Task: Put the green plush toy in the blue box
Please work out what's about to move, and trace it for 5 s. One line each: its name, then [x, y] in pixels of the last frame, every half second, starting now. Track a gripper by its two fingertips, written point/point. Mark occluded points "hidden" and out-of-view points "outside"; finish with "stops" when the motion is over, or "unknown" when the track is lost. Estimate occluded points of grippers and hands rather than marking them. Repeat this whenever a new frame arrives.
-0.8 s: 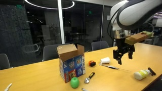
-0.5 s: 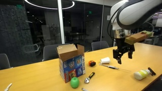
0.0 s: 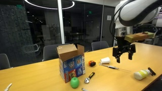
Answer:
green apple-shaped plush toy: [75, 83] [75, 83] [75, 83] [75, 83] [75, 83] [75, 83] [75, 83] [75, 83] [75, 82] [76, 81] [77, 80]
gripper: [130, 59]/[119, 62] [117, 57]/[105, 57] [107, 65]/[93, 66] [96, 69]/[82, 68] [95, 71]/[84, 72] [87, 71]/[78, 72] [80, 74]/[70, 74] [79, 79]/[69, 78] [79, 81]/[69, 80] [80, 82]/[70, 82] [79, 82]/[71, 82]

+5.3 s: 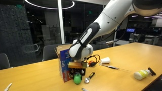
green apple-shaped plush toy: [77, 79] [83, 67] [84, 57] [83, 48] [83, 38] [77, 45] [76, 49] hidden hidden hidden hidden
gripper: [81, 80]/[73, 79] [86, 69]/[79, 68] [95, 52]/[87, 52] [96, 38]/[87, 38] [87, 39]/[79, 38] [80, 46]/[73, 45] [80, 50]/[73, 49] [80, 50]/[72, 49] [83, 44]/[75, 44] [95, 33]/[86, 33] [113, 35]/[106, 36]

